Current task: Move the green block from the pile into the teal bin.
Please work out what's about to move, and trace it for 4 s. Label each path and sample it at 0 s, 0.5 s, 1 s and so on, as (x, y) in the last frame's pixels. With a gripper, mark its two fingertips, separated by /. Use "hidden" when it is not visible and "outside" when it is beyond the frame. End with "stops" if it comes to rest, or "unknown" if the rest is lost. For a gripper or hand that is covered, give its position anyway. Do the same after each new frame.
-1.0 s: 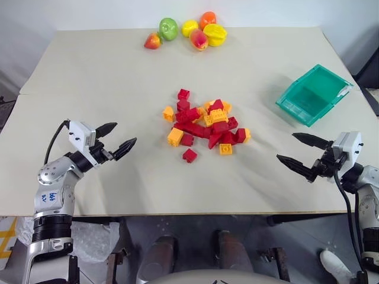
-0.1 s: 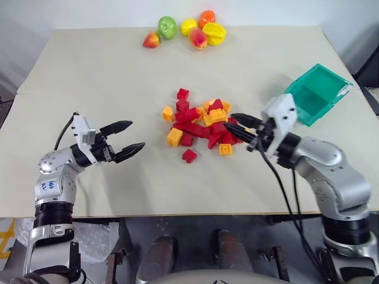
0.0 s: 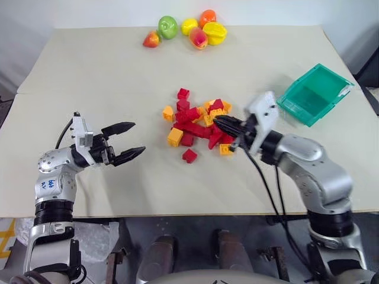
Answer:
green block: hidden hidden (232, 122) (241, 134) (243, 150) (242, 150) (243, 150) (267, 123) (300, 90)
red and yellow stacked block: hidden hidden (237, 134) (232, 148) (224, 170) (222, 166) (224, 167) (221, 166) (219, 166)
small red block: hidden hidden hidden (242, 118) (248, 119) (247, 118) (250, 119) (245, 118) (243, 117)
small red block: (220, 127) hidden hidden (259, 131) (266, 133) (265, 132) hidden hidden (261, 130)
wide yellow block: (218, 115) hidden hidden hidden (274, 119) (272, 118) (275, 118) (270, 117) (268, 116)
long yellow block: (214, 118) (218, 114) (221, 109) (221, 108) (226, 109) (224, 108) (228, 109) (223, 108) (220, 107)
small red block: (216, 105) (212, 99) (207, 92) (208, 92) (214, 92) (212, 92) (216, 92) (210, 91) (207, 91)
small yellow block: (210, 106) (206, 104) (203, 103) (201, 103) (206, 103) (205, 103) (208, 103) (203, 102) (200, 102)
small yellow block: (226, 106) (224, 104) (221, 101) (220, 100) (226, 101) (224, 100) (227, 101) (222, 100) (220, 99)
left gripper: (136, 124)/(146, 147) (136, 125)/(146, 151) (137, 127)/(146, 154) (141, 124)/(150, 151) (144, 123)/(152, 149) (144, 124)/(152, 150) (147, 122)/(157, 149) (167, 116)/(176, 142) (191, 108)/(199, 133)
right gripper: (216, 117)/(213, 120) (221, 112)/(219, 116) (227, 106)/(226, 111) (255, 119)/(251, 128) (285, 135)/(278, 150) (294, 138)/(284, 163) (243, 142)/(232, 162) (266, 116)/(259, 130) (297, 83)/(295, 94)

